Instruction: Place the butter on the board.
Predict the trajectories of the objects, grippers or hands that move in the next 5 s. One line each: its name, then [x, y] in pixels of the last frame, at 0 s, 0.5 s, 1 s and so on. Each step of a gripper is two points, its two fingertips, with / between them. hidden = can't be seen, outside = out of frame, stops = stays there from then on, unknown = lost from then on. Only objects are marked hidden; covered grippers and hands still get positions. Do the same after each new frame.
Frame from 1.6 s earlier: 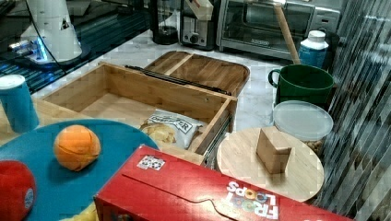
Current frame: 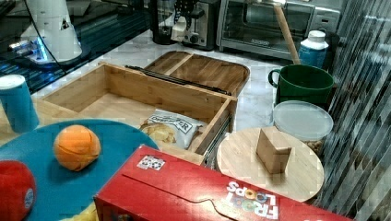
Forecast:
stick of butter: [181, 28] [185, 32] [189, 37] [190, 46] [183, 51] [175, 56] stops
black robot gripper: [175, 23]/[188, 28] [179, 26]/[192, 32] [183, 32]/[196, 38] [185, 41]/[198, 47] [178, 45]/[191, 51] [170, 50]/[183, 56] [168, 49]/[187, 57] [167, 47]/[193, 57] stops

